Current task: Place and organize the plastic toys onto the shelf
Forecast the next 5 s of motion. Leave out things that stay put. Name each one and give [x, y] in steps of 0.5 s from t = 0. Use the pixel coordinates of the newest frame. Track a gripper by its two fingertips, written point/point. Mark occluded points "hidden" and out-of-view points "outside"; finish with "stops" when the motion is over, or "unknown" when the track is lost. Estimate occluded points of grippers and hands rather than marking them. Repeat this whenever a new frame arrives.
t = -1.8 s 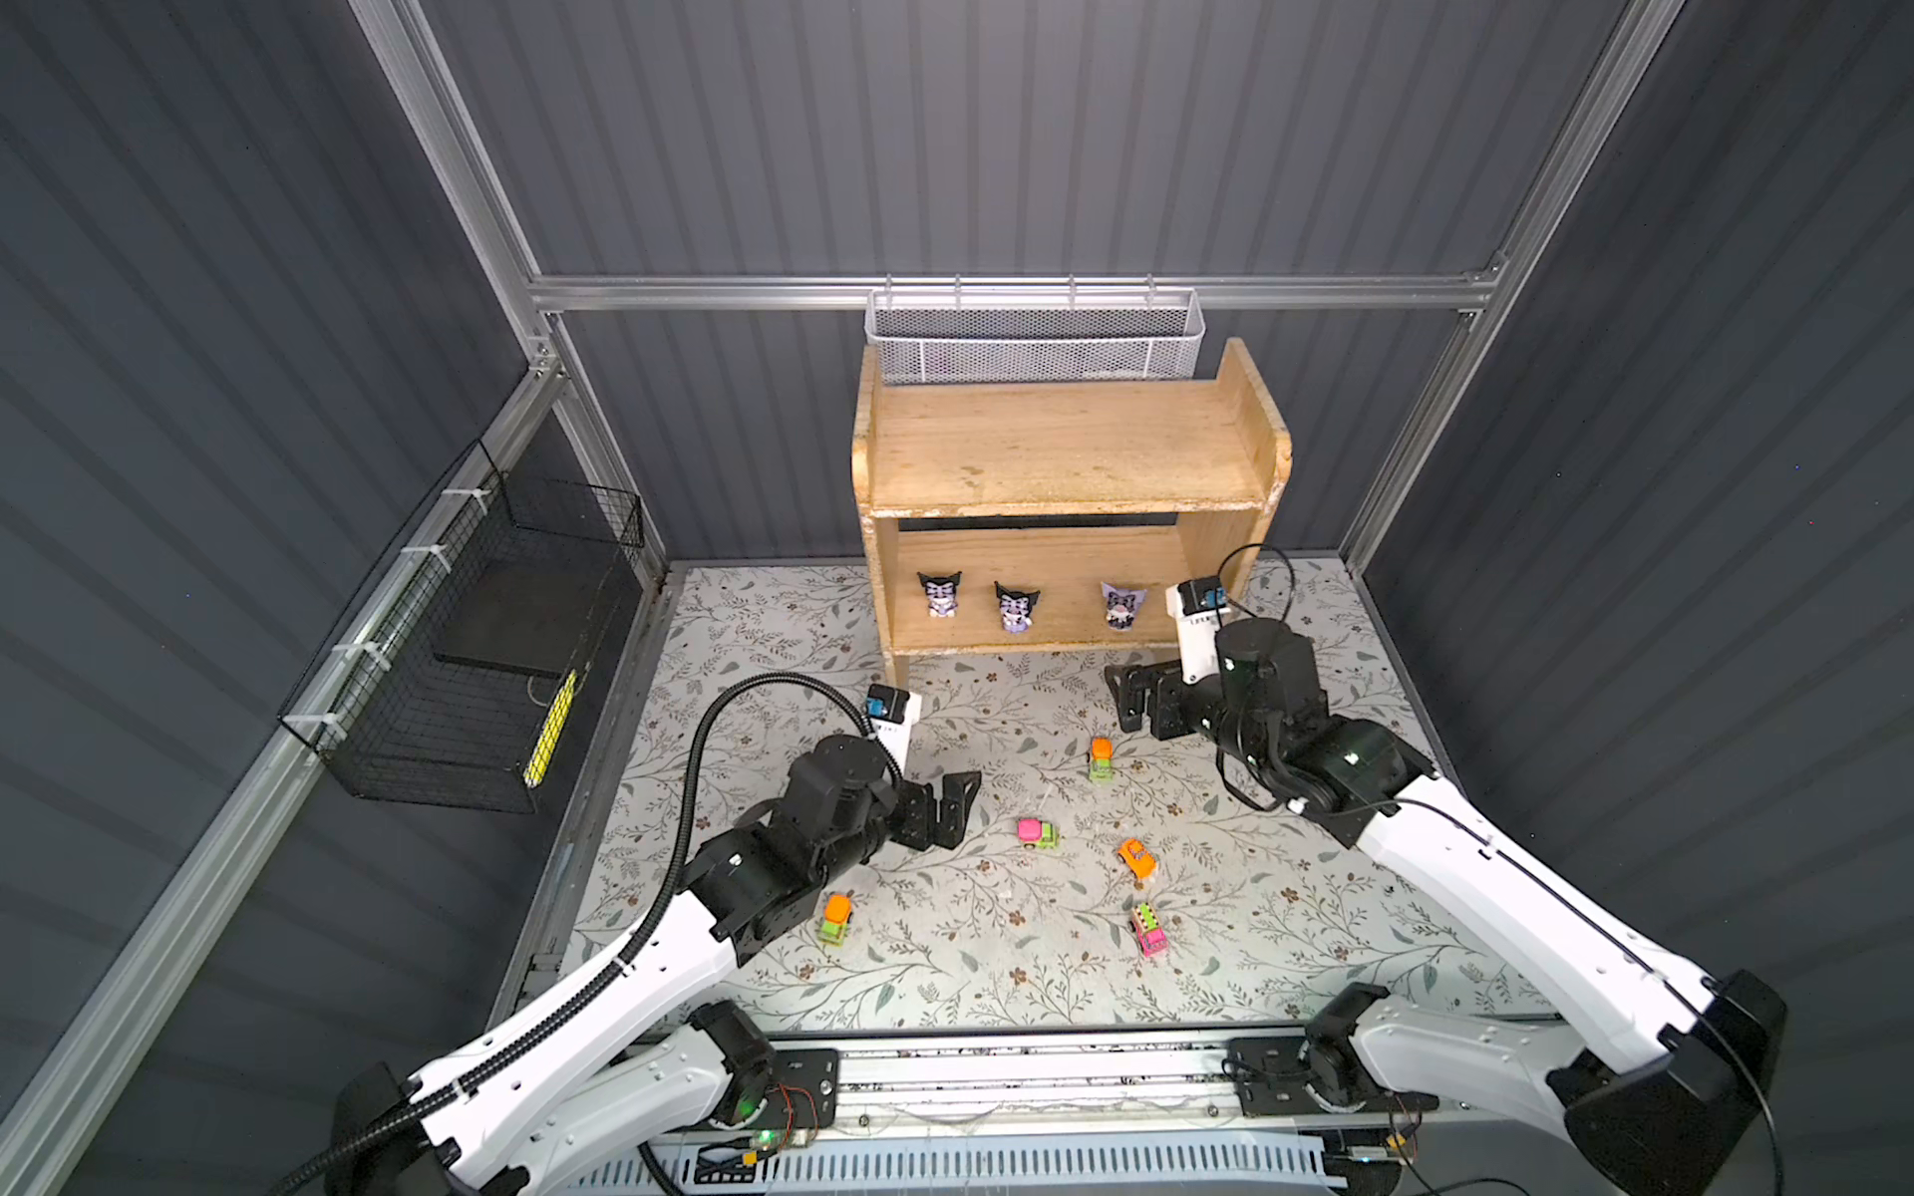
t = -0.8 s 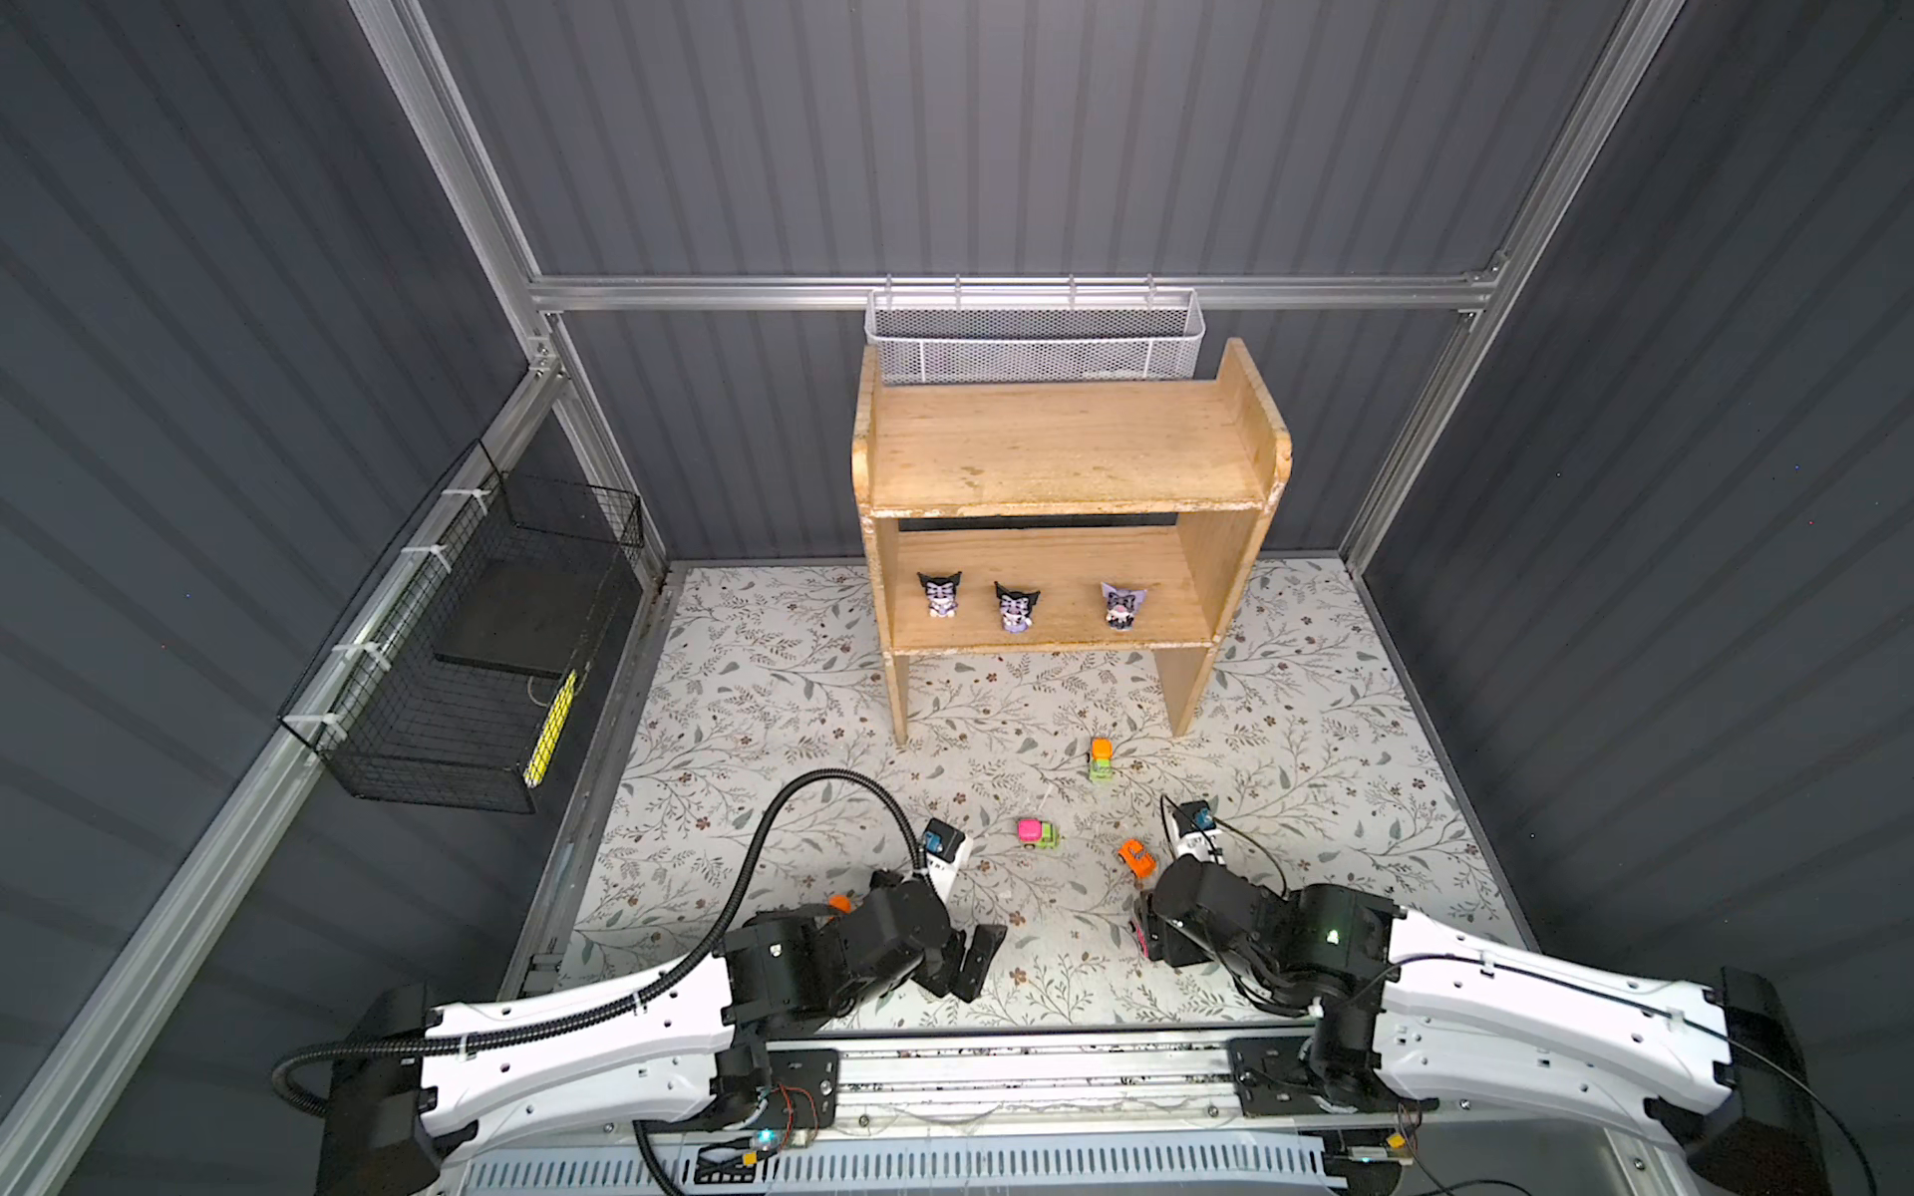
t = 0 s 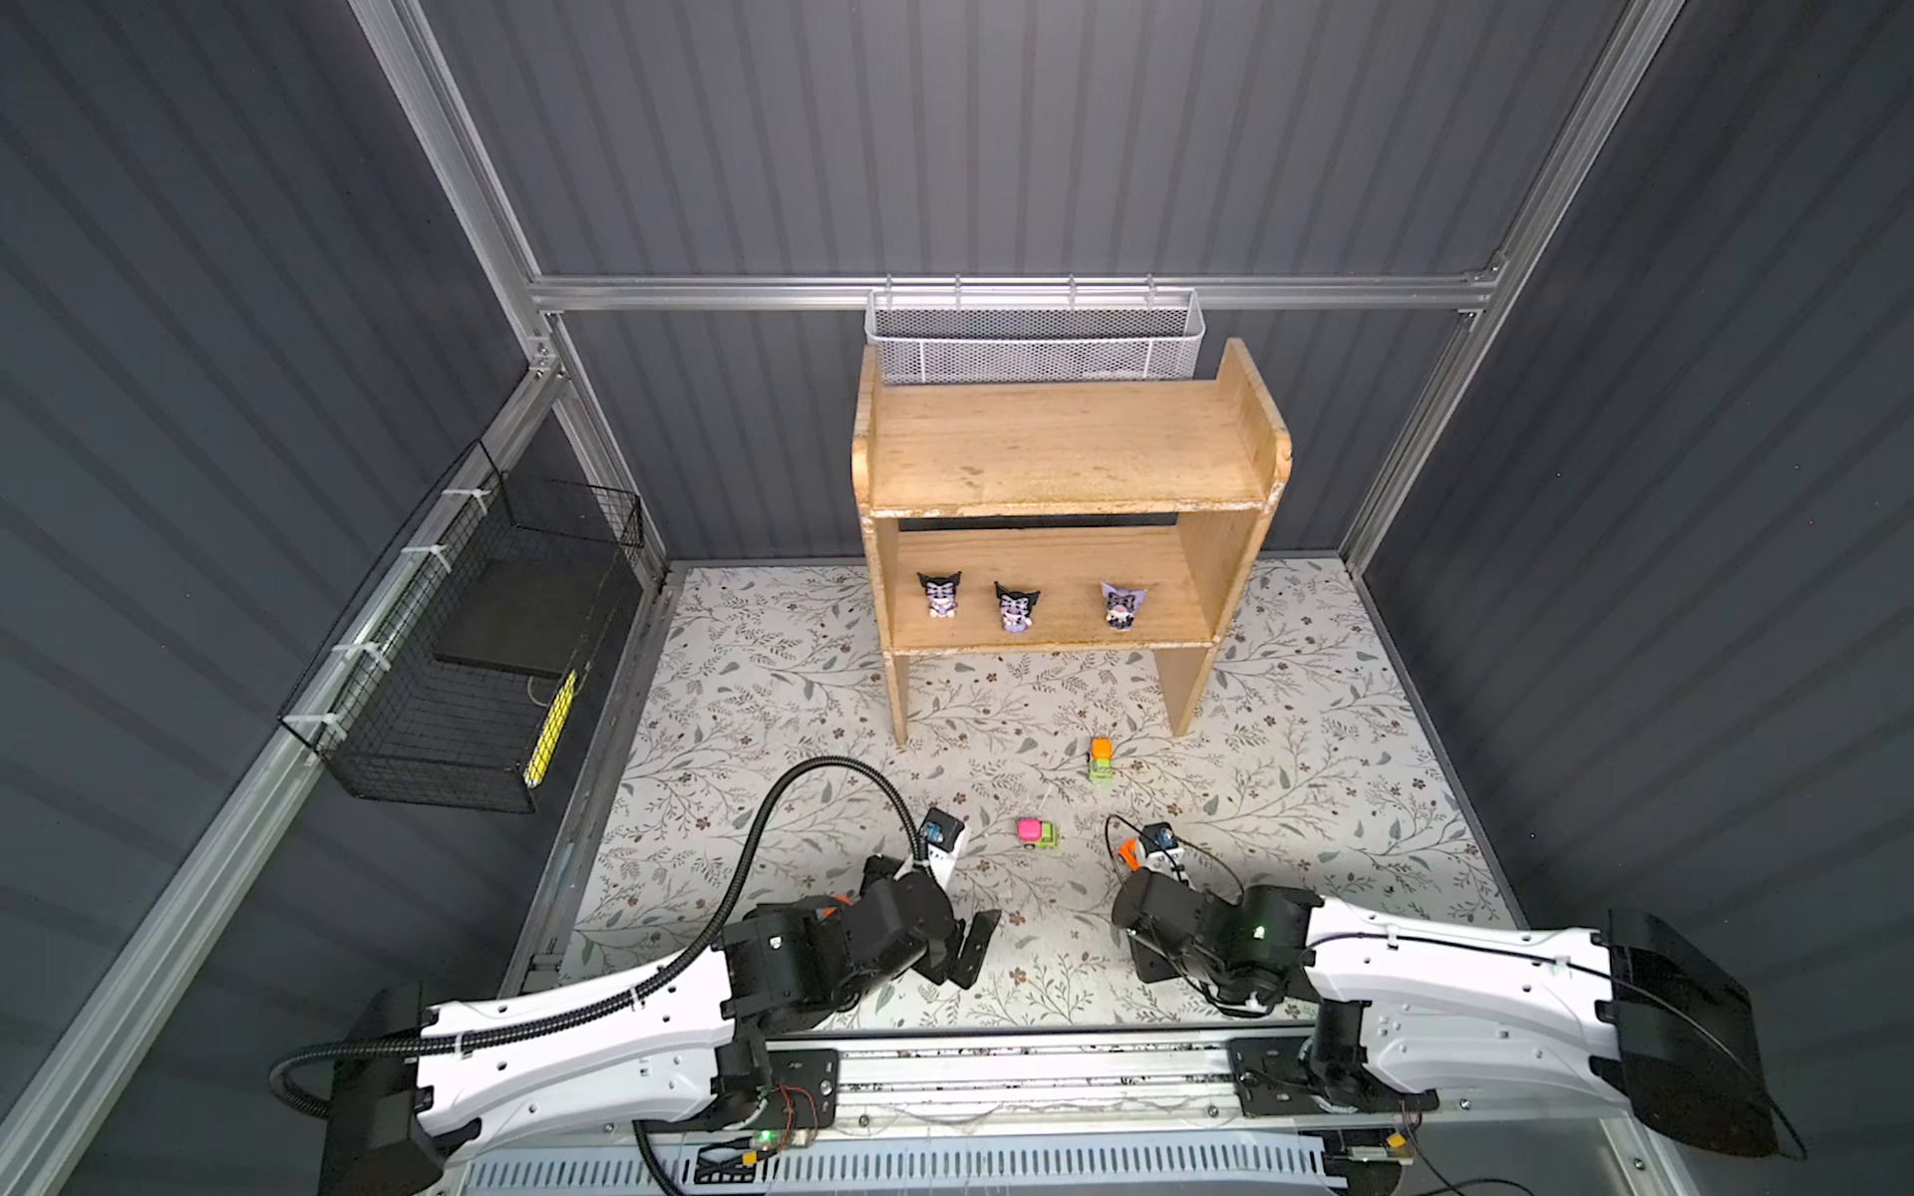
pink and green toy truck: hidden hidden hidden [1205, 727] [1205, 608] [1208, 484] [1209, 464] stops
robot's left gripper: [925, 874]/[997, 917] [923, 870]/[995, 913] [927, 856]/[1001, 901] [967, 773]/[1048, 826] [1005, 649]/[1091, 702] [1036, 611]/[1121, 671] [1017, 603]/[1102, 661] stops
robot's right gripper: [1130, 932]/[1166, 925] [1133, 929]/[1155, 925] [1131, 900]/[1152, 895] [1171, 773]/[1195, 767] [1209, 610]/[1236, 603] [1194, 504]/[1220, 496] [1190, 484]/[1216, 478] [1190, 474]/[1217, 467] stops

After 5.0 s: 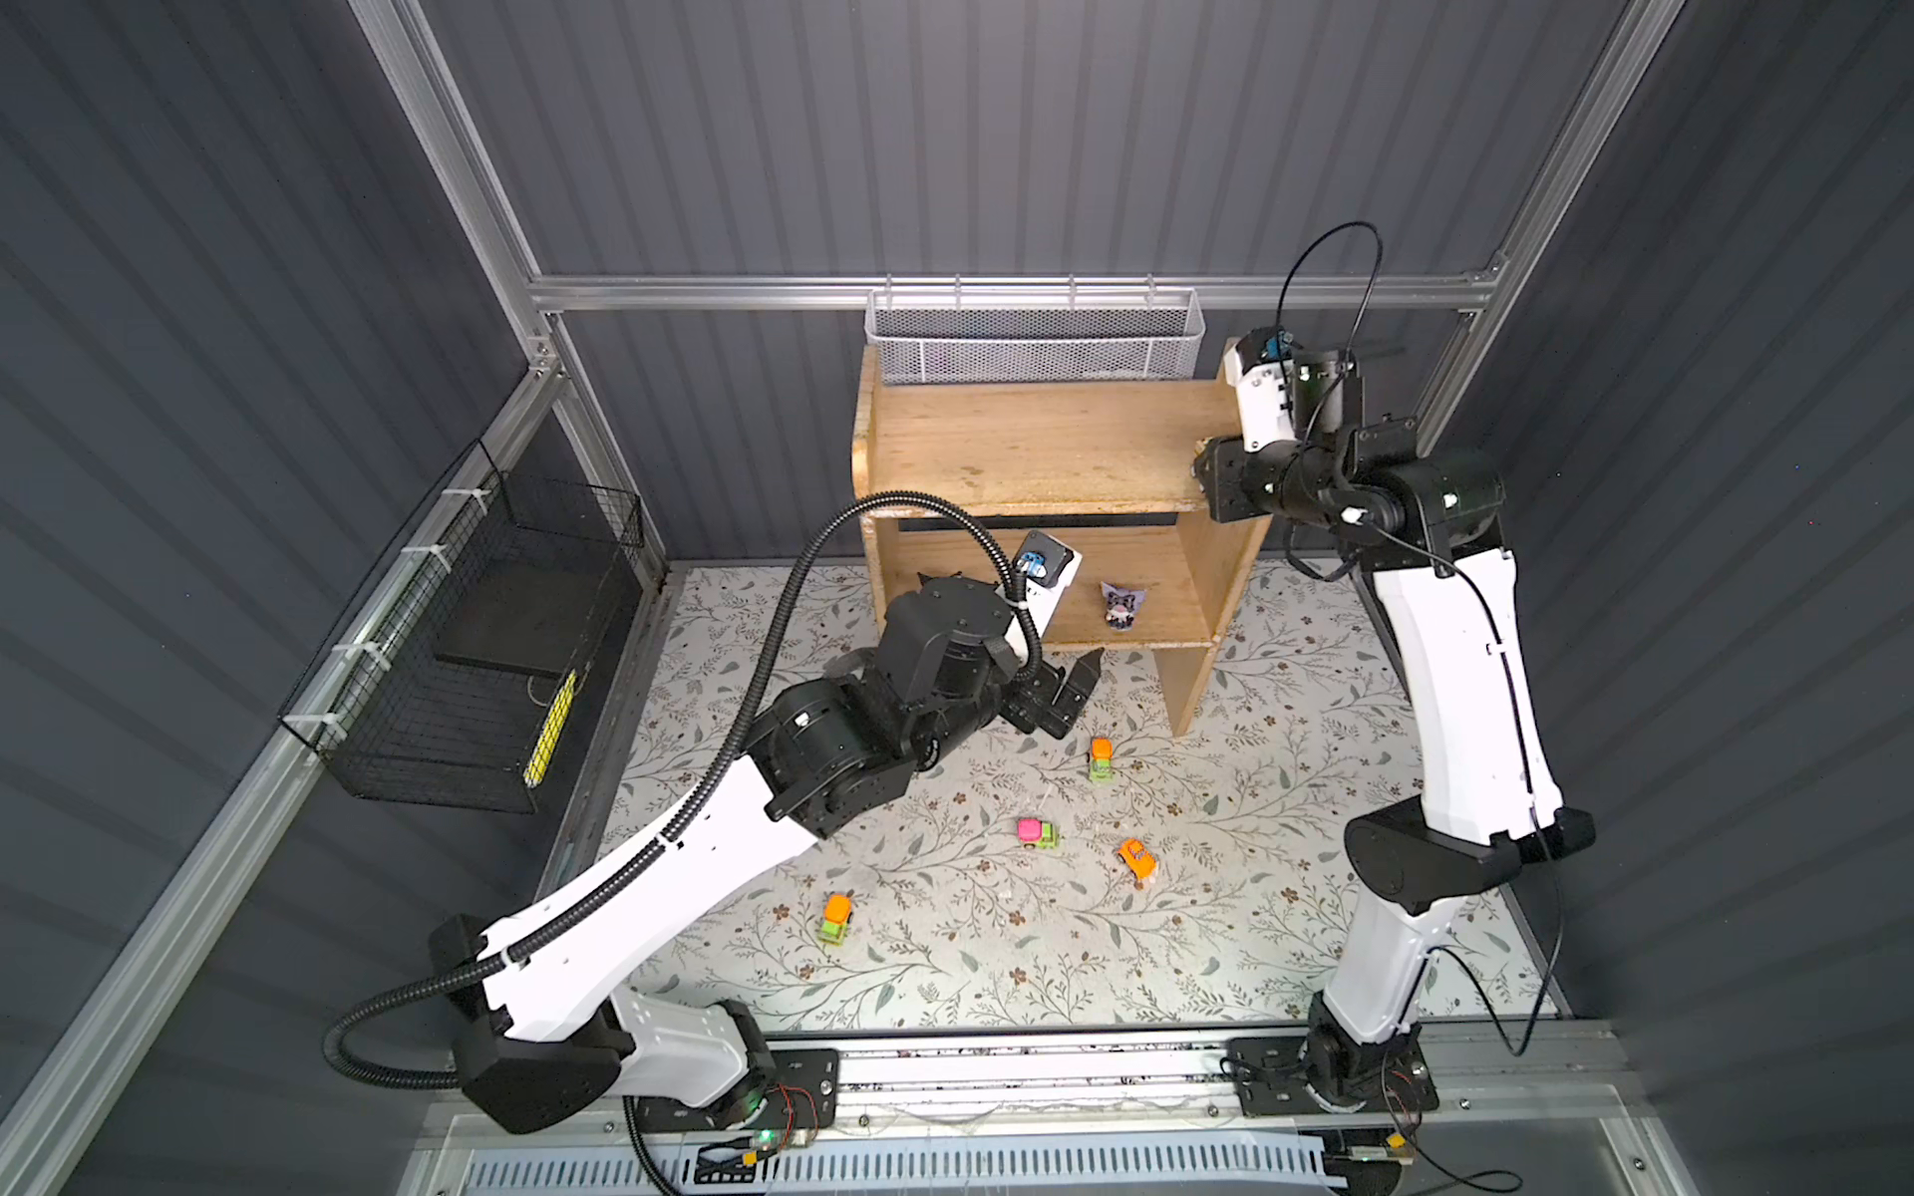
robot's left gripper: [1010, 593]/[1096, 651] [1010, 597]/[1095, 654] [1002, 592]/[1088, 650] [999, 593]/[1086, 651] [967, 615]/[1056, 670] [934, 757]/[1013, 801] [948, 870]/[1018, 917] [955, 871]/[1024, 917] [952, 861]/[1022, 908] [945, 852]/[1016, 899] [932, 850]/[1004, 897]
robot's right gripper: [1193, 467]/[1224, 461] [1193, 457]/[1220, 453] [1183, 455]/[1223, 450] [1171, 448]/[1229, 440] [1191, 479]/[1255, 467] [1178, 692]/[1236, 676] [1146, 847]/[1197, 836] [1124, 870]/[1169, 861] [1114, 867]/[1157, 857] [1103, 871]/[1144, 862] [1104, 856]/[1139, 850]

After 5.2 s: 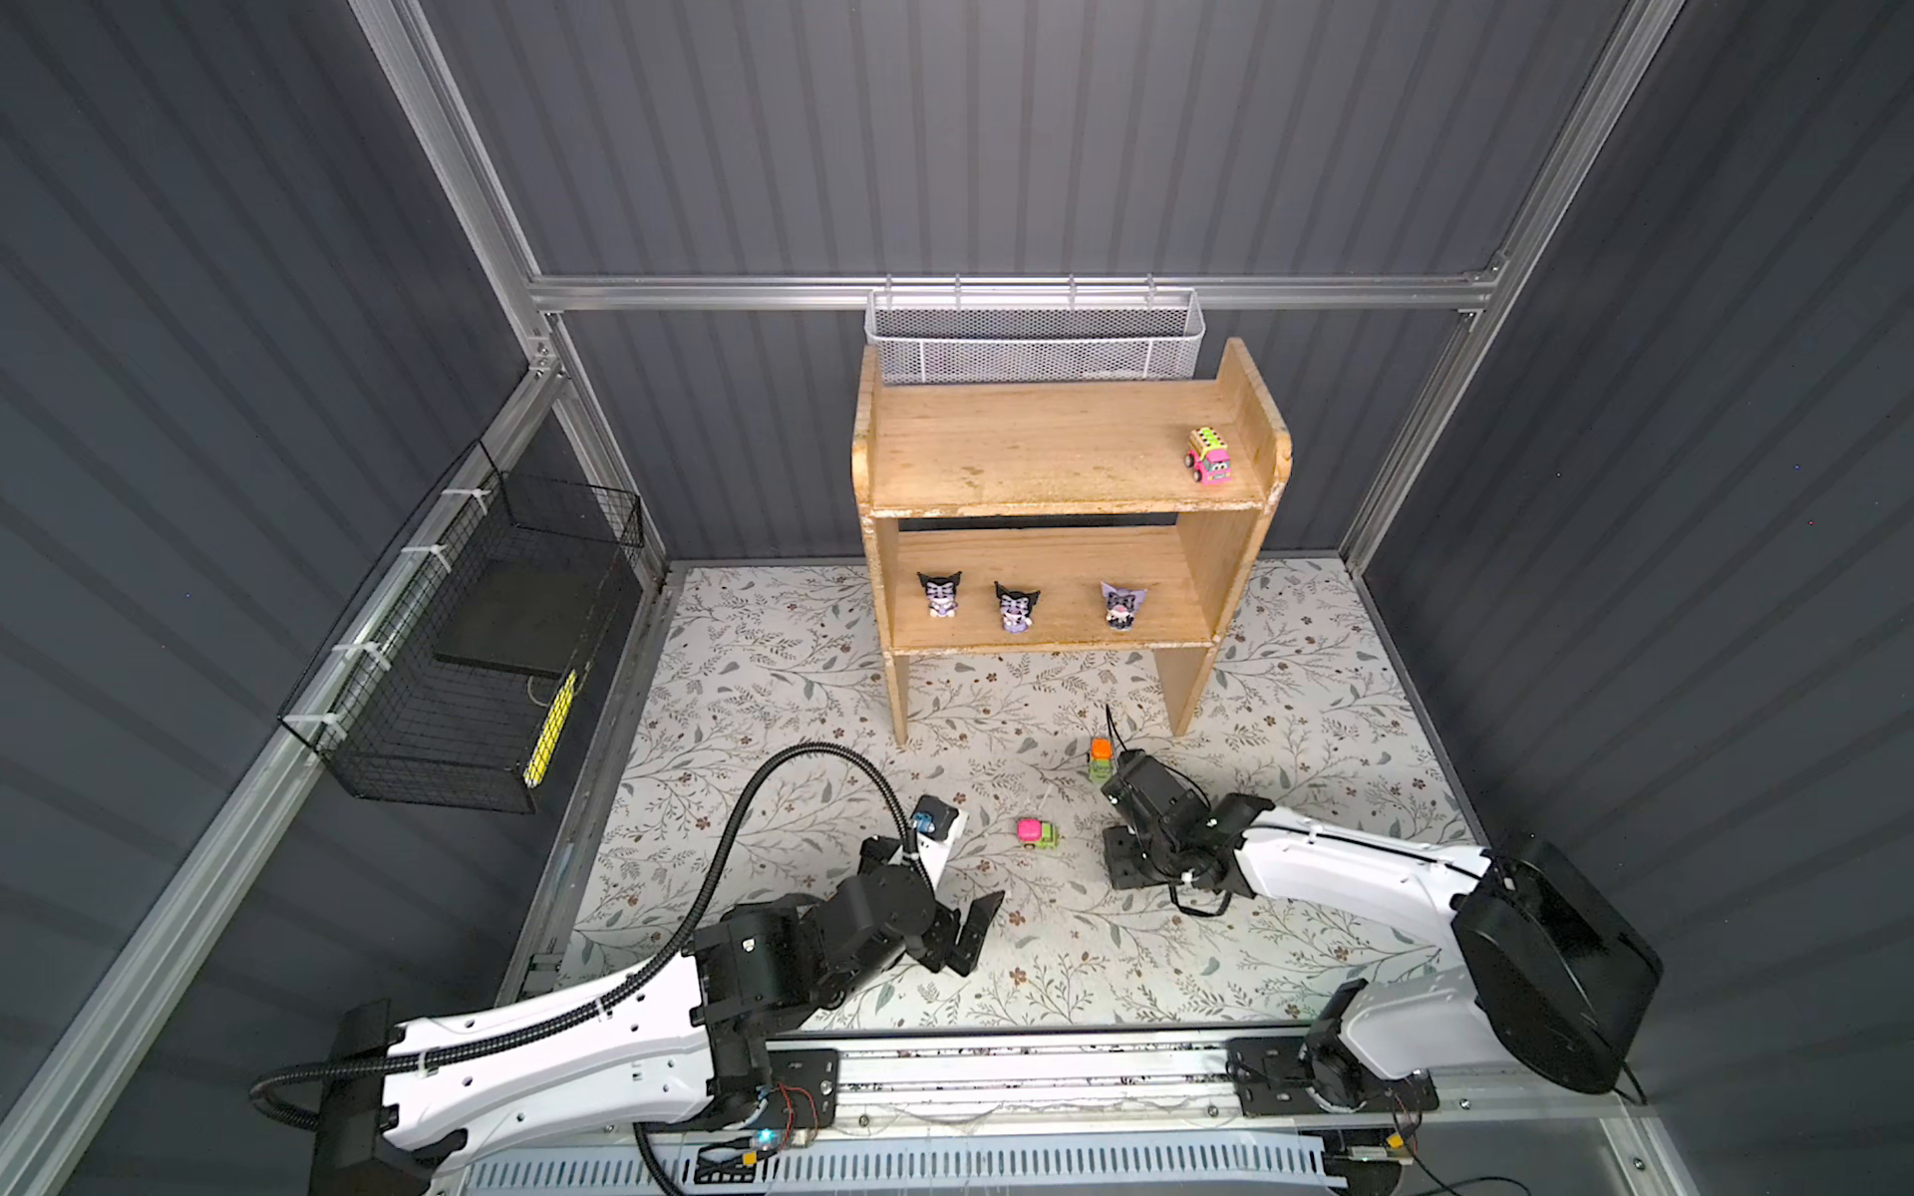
orange toy truck: hidden hidden hidden hidden [1175, 710] [1172, 587] [1167, 471] [1151, 460] stops
robot's left gripper: [929, 851]/[1001, 898] [924, 851]/[996, 898] [919, 851]/[991, 898] [913, 840]/[988, 887] [941, 773]/[1022, 824] [966, 692]/[1054, 738] [965, 669]/[1053, 714] [951, 660]/[1040, 703] [943, 658]/[1032, 700] stops
robot's right gripper: [1107, 859]/[1143, 854] [1106, 866]/[1138, 861] [1115, 865]/[1138, 862] [1118, 823]/[1141, 819] [1166, 727]/[1194, 721] [1164, 609]/[1193, 599] [1148, 487]/[1178, 480] [1131, 482]/[1160, 475] stops

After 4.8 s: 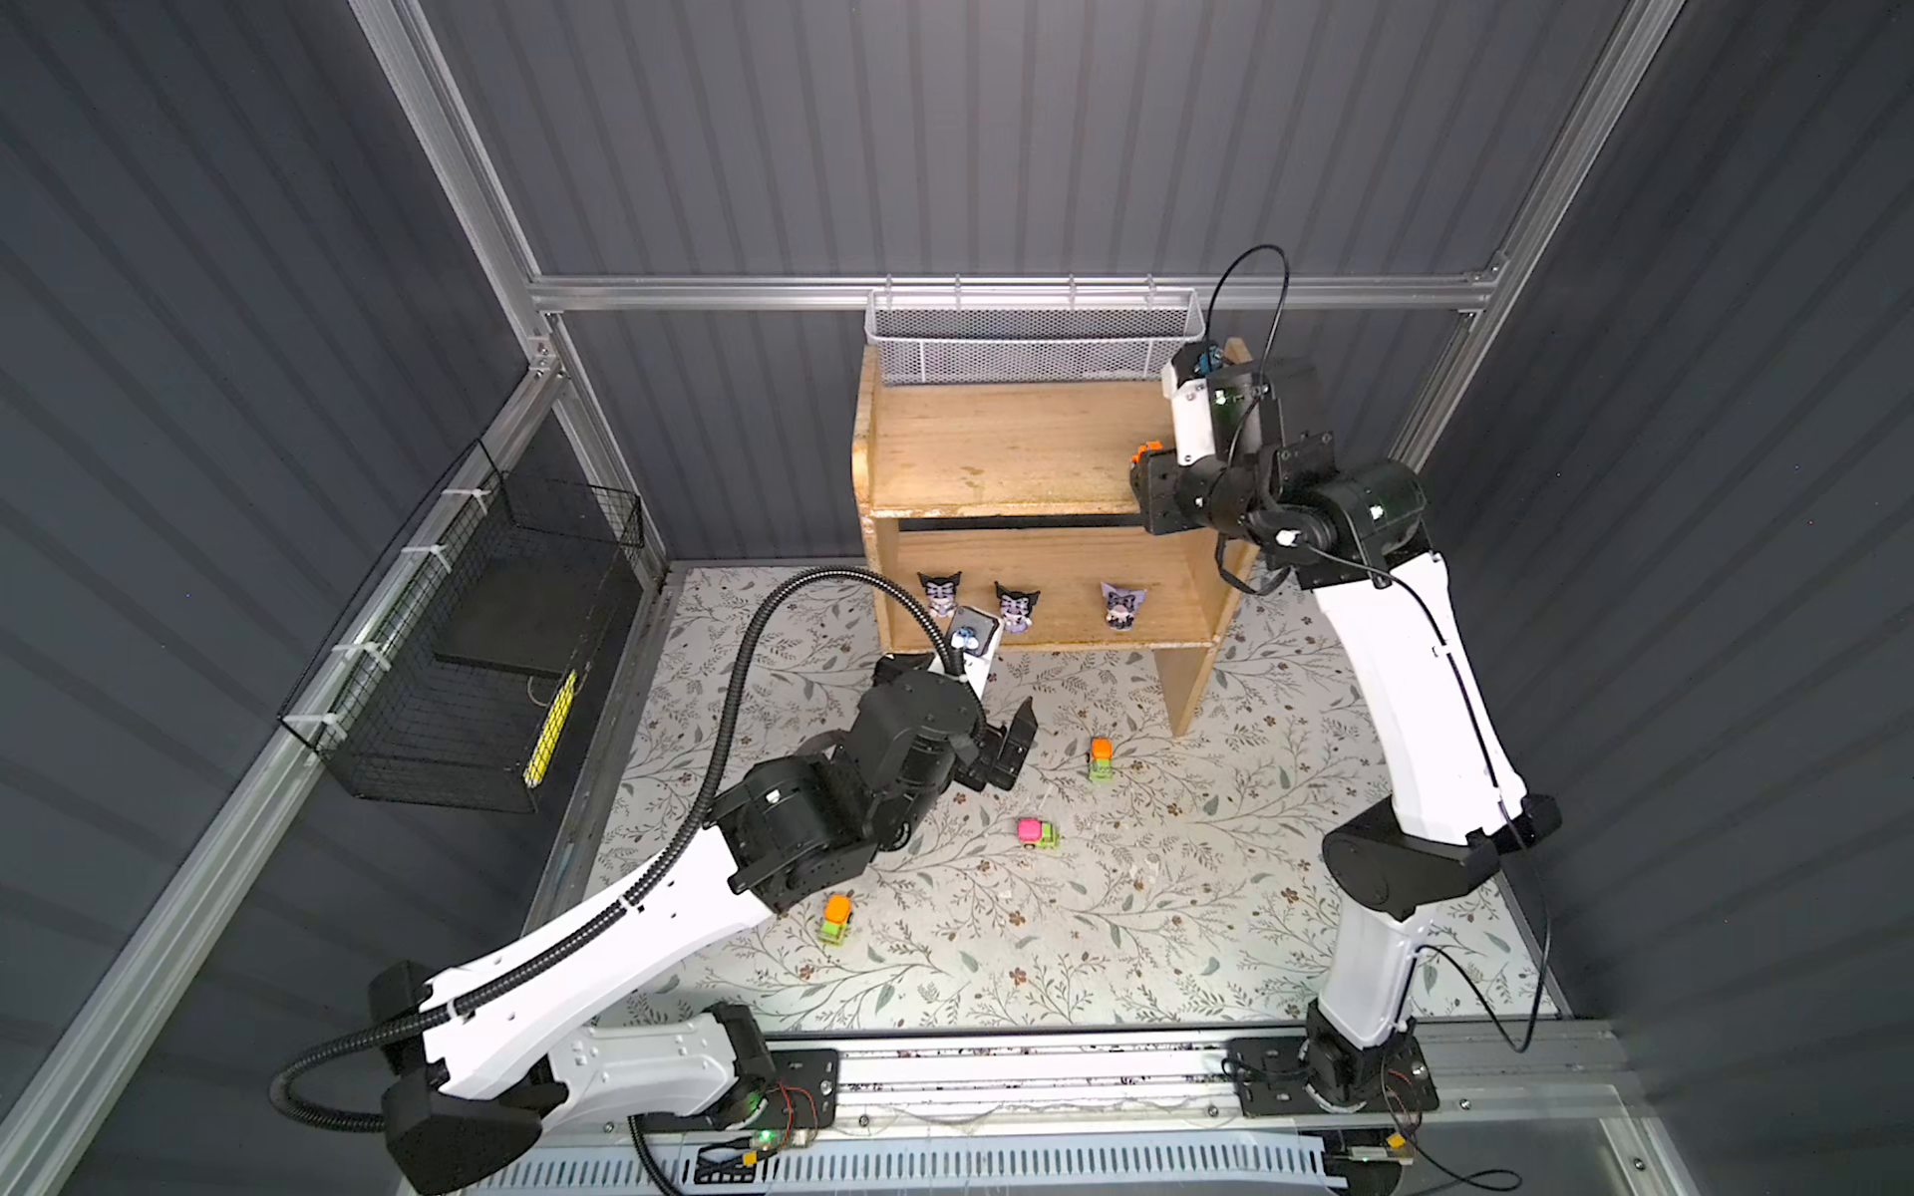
robot's left gripper: [936, 659]/[1025, 701] [935, 662]/[1024, 705] [921, 661]/[1012, 703] [901, 737]/[986, 773] [936, 851]/[1010, 892] [934, 847]/[1009, 884] [918, 822]/[993, 854] [933, 811]/[1007, 848] stops
robot's right gripper: [1129, 479]/[1170, 472] [1121, 474]/[1171, 467] [1144, 467]/[1206, 456] [1163, 641]/[1222, 627] [1152, 784]/[1205, 777] [1093, 784]/[1152, 781] [1074, 770]/[1124, 769] [1072, 763]/[1116, 762] stops

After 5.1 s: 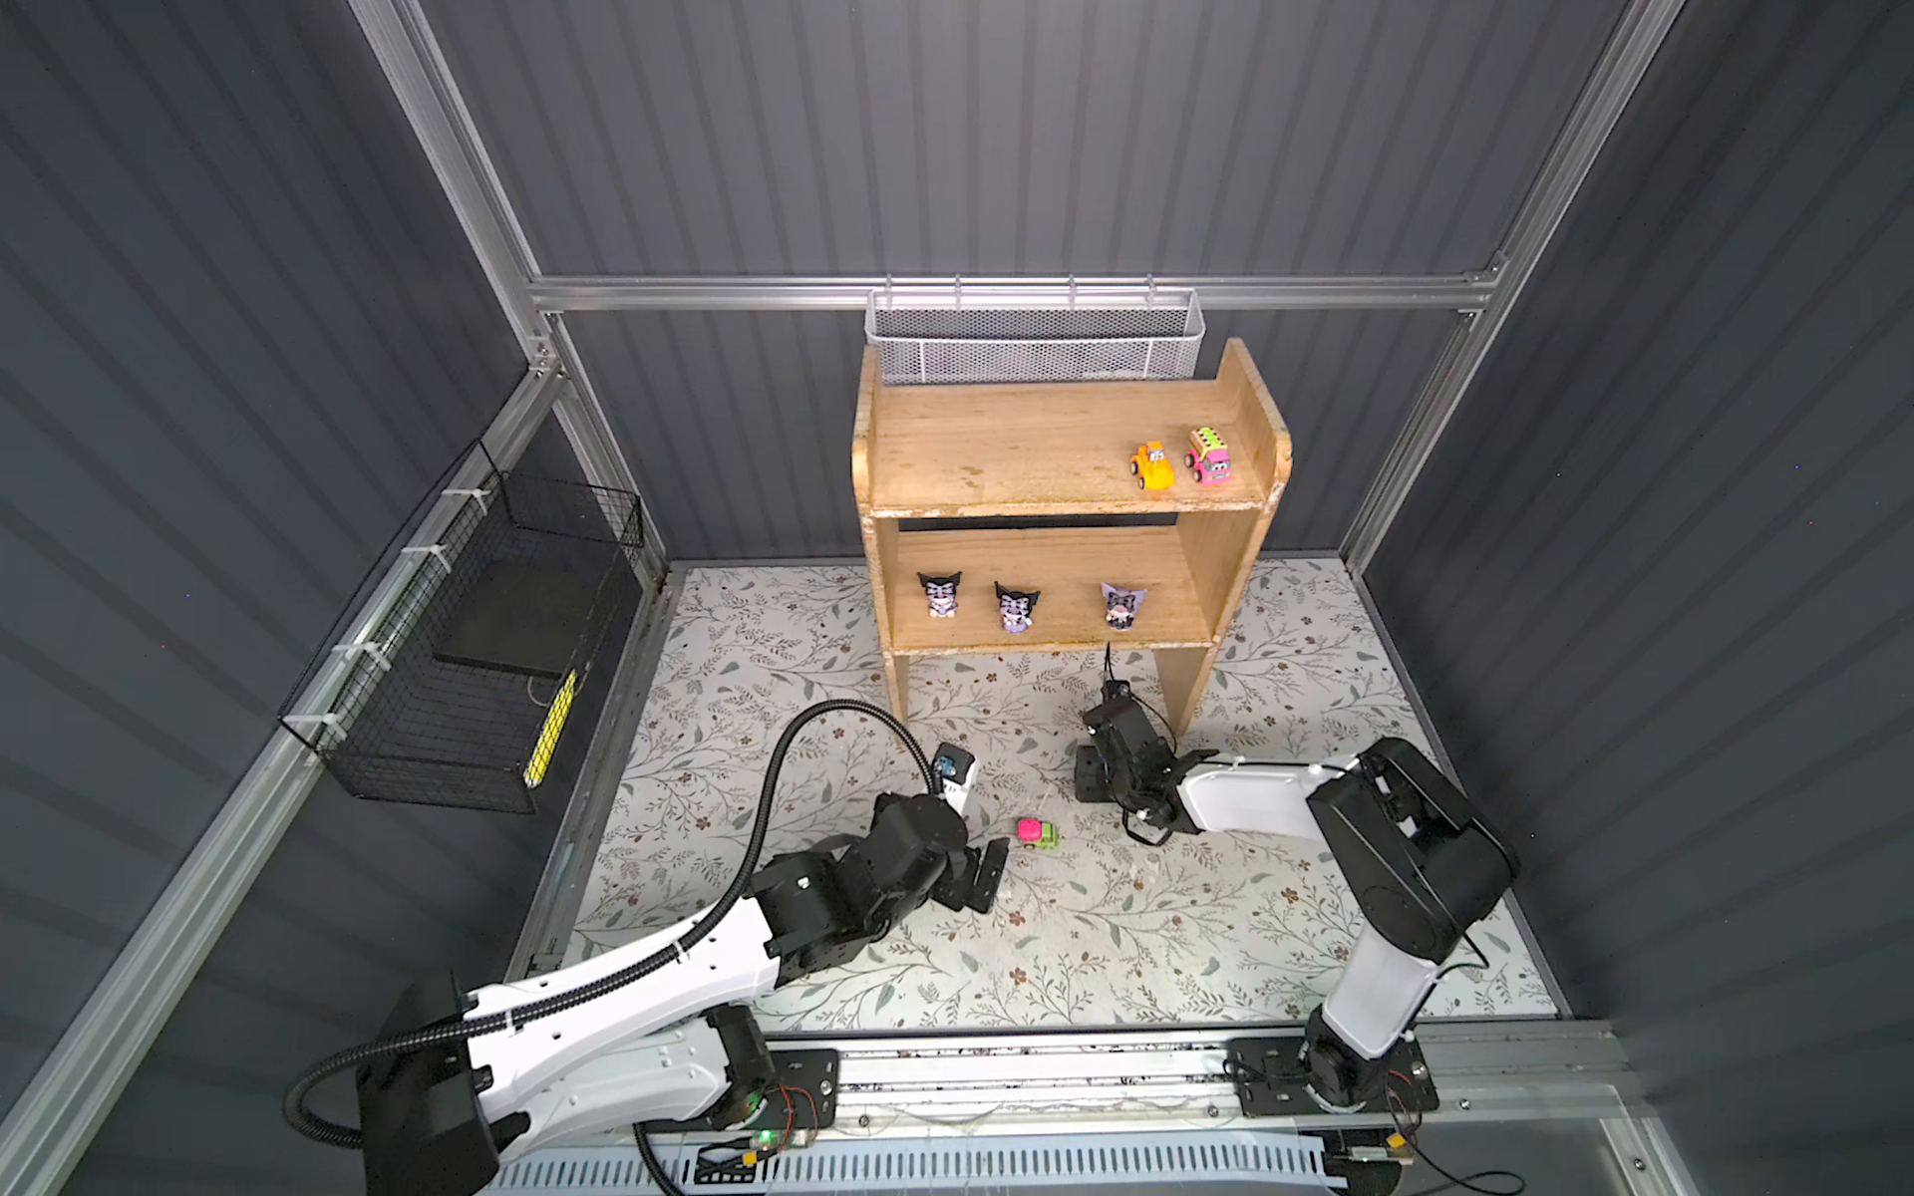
green and orange toy truck: hidden [1101, 759] hidden hidden hidden hidden hidden [1137, 739] [1189, 645] [1152, 545] [1115, 492]
robot's left gripper: [931, 807]/[1005, 843] [918, 805]/[994, 839] [903, 811]/[980, 844] [899, 813]/[976, 846] [902, 816]/[978, 849] [903, 815]/[980, 848] [903, 814]/[979, 848] [902, 803]/[980, 838] [922, 760]/[1002, 800] [936, 719]/[1020, 763] [931, 697]/[1018, 742]
robot's right gripper: [1076, 768]/[1106, 767] [1094, 781]/[1118, 780] [1094, 781]/[1123, 780] [1091, 783]/[1118, 782] [1086, 780]/[1122, 779] [1088, 776]/[1116, 774] [1097, 780]/[1118, 779] [1115, 764]/[1139, 760] [1178, 656]/[1210, 651] [1129, 557]/[1163, 548] [1078, 468]/[1111, 459]

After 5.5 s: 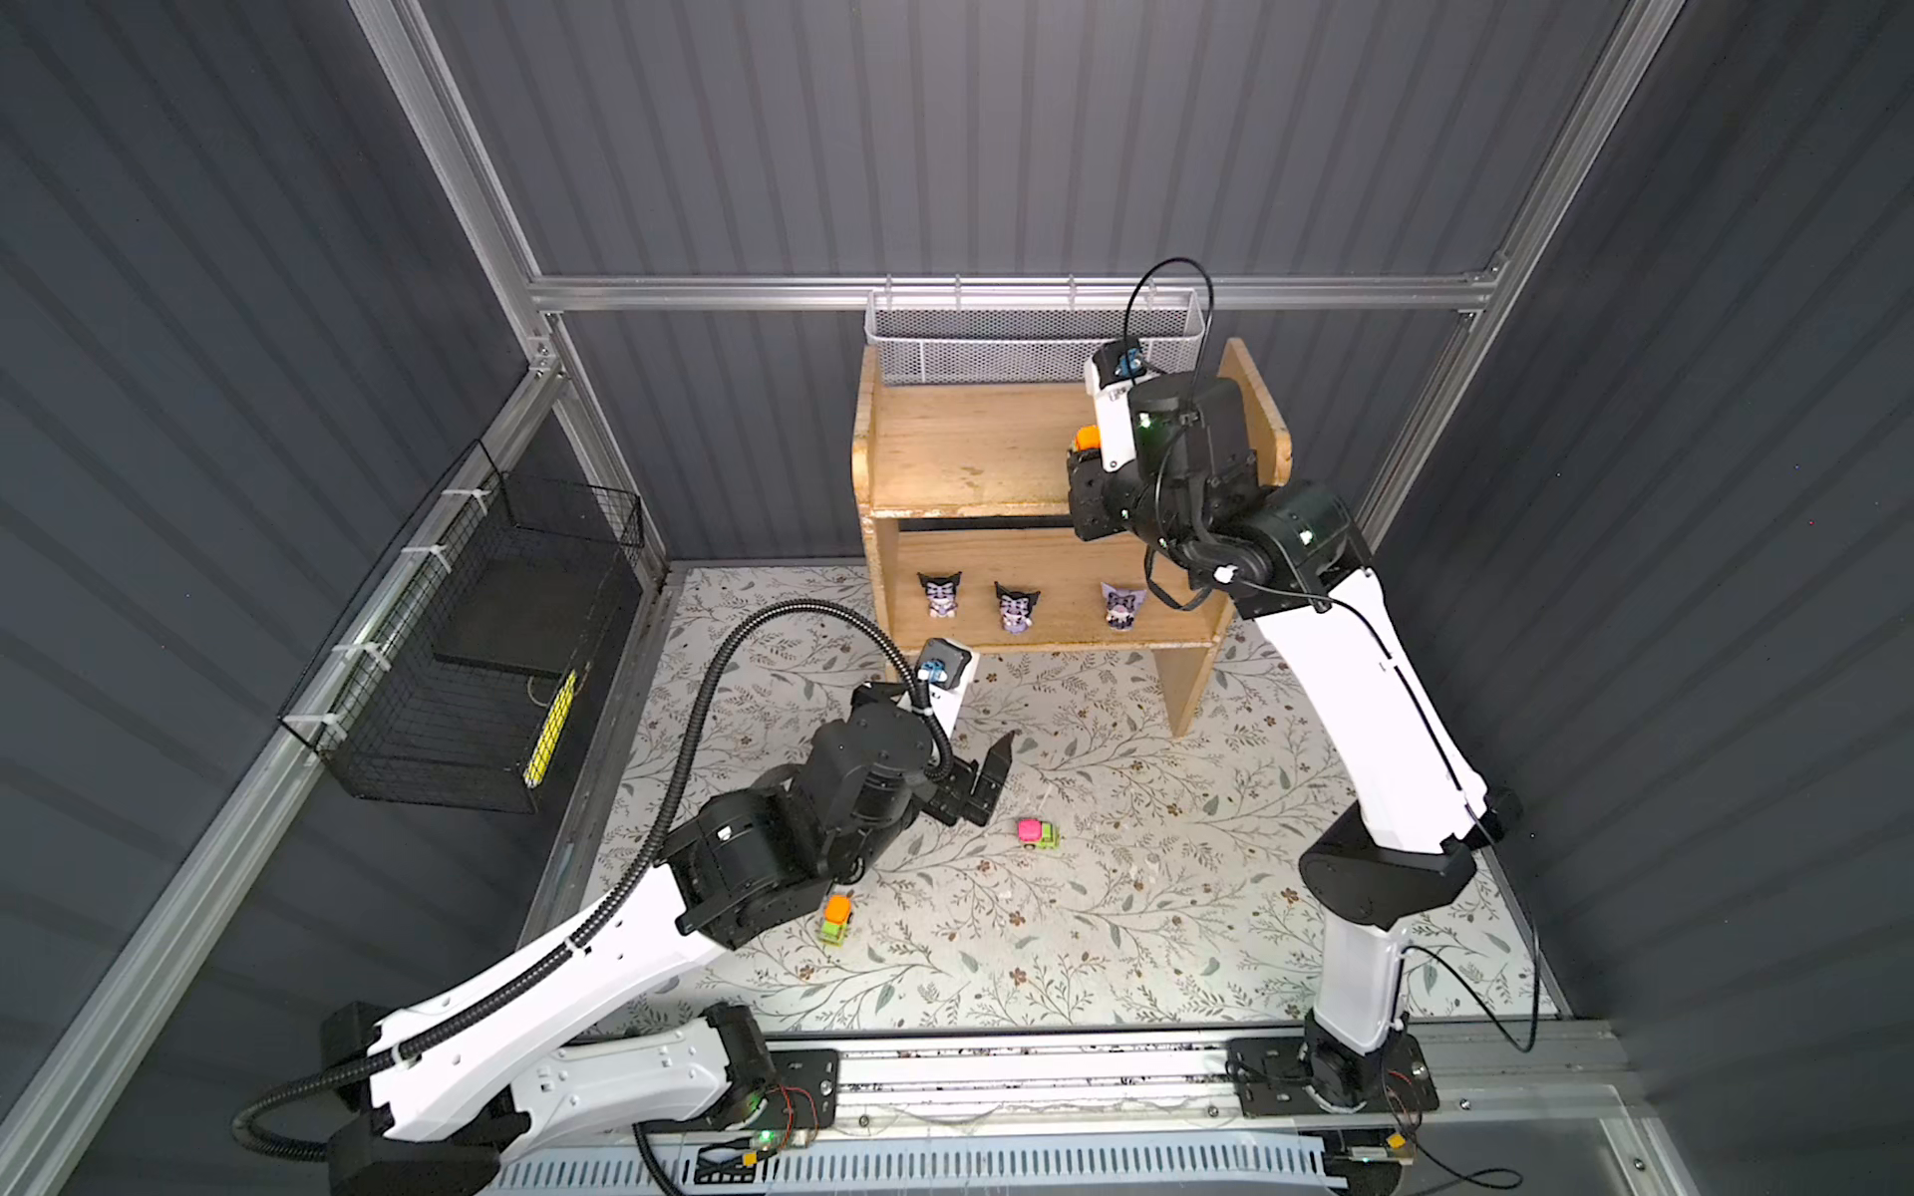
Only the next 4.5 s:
robot's left gripper: [923, 689]/[1010, 735] [918, 686]/[1006, 732] [914, 683]/[1002, 730] [914, 683]/[1002, 730] [899, 683]/[988, 729] [866, 743]/[953, 780] [858, 821]/[939, 847] stops
robot's right gripper: [1066, 467]/[1098, 459] [1063, 467]/[1095, 460] [1066, 464]/[1101, 457] [1055, 466]/[1100, 456] [1048, 458]/[1108, 441] [1075, 606]/[1136, 582] [1055, 823]/[1105, 791] [1021, 853]/[1066, 821] [999, 851]/[1041, 821] [994, 875]/[1038, 847]

